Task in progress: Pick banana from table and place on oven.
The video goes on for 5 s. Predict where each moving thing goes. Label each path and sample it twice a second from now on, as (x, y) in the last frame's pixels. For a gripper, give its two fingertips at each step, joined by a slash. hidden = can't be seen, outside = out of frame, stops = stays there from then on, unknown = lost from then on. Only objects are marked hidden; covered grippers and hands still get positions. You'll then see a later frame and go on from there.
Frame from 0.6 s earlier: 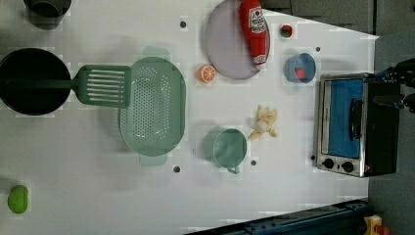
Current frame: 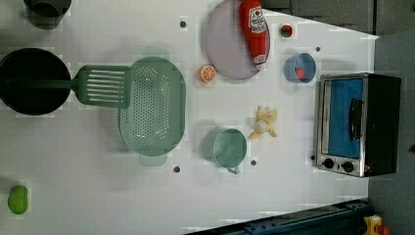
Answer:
peeled toy banana: (264, 122) (264, 122) (264, 122) (264, 122) (266, 124) (269, 121) (280, 112) (333, 110) (399, 109) (411, 103) (411, 124)
black robot gripper: outside outside (292, 121)/(308, 144) (272, 114)/(287, 134) (256, 124)/(270, 141) (257, 127)/(265, 135) (267, 117)/(275, 126) (320, 118)/(330, 128) outside (401, 106)/(410, 117) (404, 130)/(412, 139)

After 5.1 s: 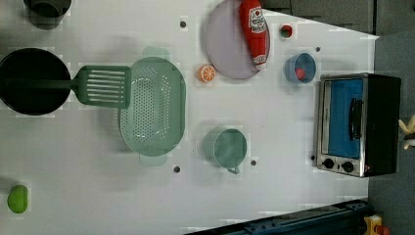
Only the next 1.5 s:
peeled toy banana: (411, 131) (392, 140) stops

